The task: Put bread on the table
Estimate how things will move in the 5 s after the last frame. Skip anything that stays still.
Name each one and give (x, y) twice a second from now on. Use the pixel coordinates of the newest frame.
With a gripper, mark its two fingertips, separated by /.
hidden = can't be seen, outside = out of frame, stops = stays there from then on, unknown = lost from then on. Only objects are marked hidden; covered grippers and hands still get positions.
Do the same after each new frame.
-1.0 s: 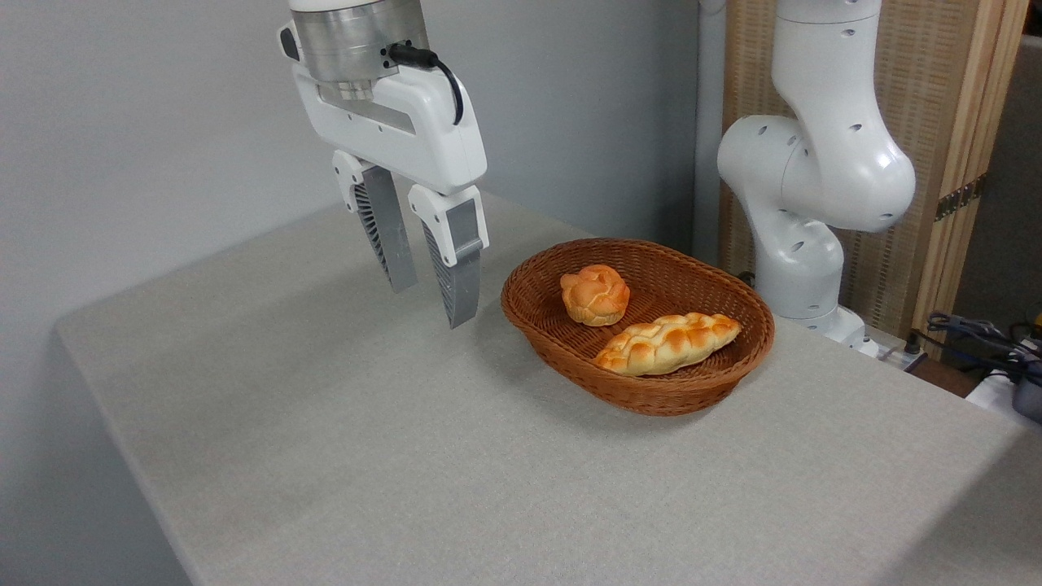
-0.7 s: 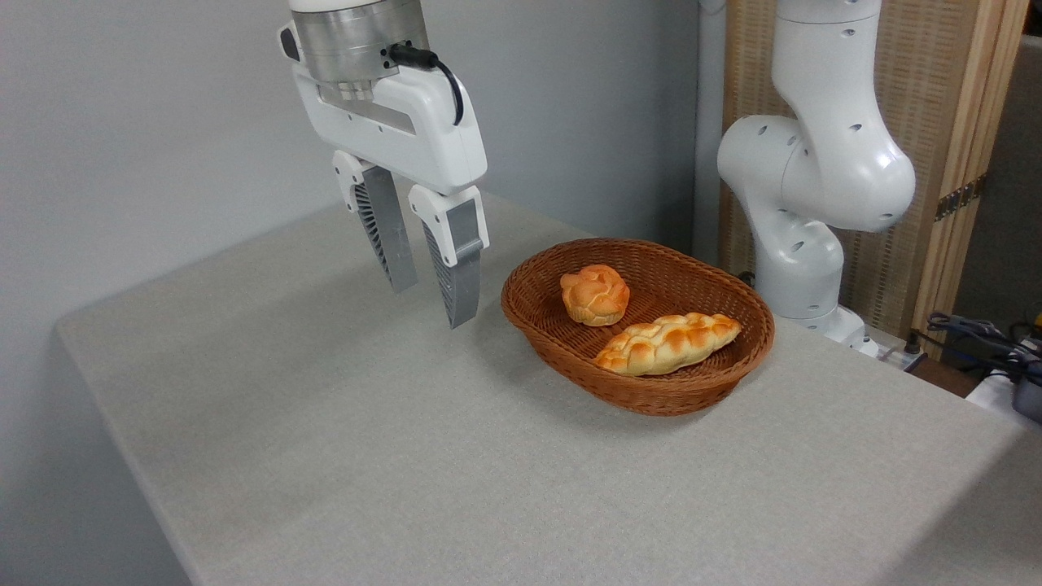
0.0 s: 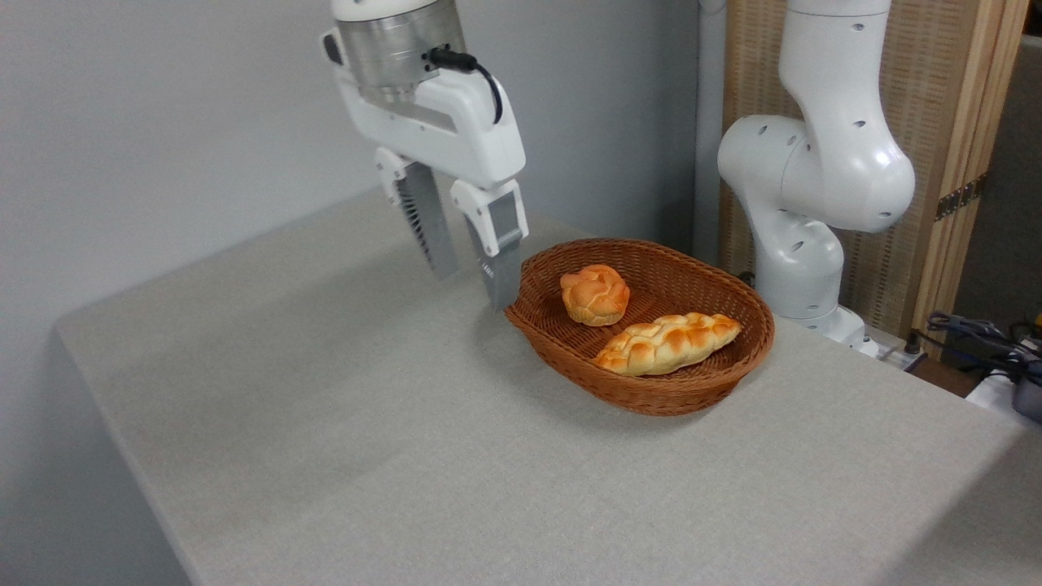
round bread roll: (596, 295) (596, 295) (596, 295) (597, 295) (599, 296) (596, 293) (588, 275) (529, 266) (453, 323) (416, 388) (411, 405)
robot gripper: (446, 277)/(505, 306) (529, 220)/(570, 256) (575, 241)/(588, 275) (582, 262)/(590, 291) (590, 283)/(592, 308) (589, 287)/(588, 308) (580, 266)/(578, 284) (519, 253)/(520, 270) (437, 310)/(447, 328) (395, 372)/(411, 390) (380, 360)/(410, 382)

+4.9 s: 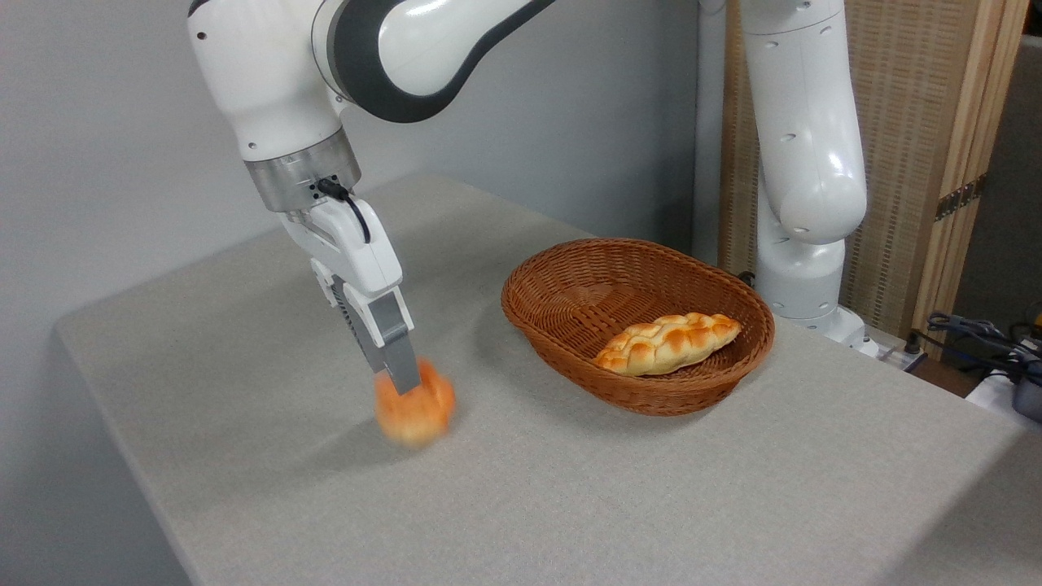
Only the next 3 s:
round bread roll: (414, 404) (403, 411) (391, 419) (383, 425) stops
robot gripper: (381, 368)/(409, 389) (378, 329)/(415, 356) (375, 290)/(421, 323) (374, 259)/(428, 297) stops

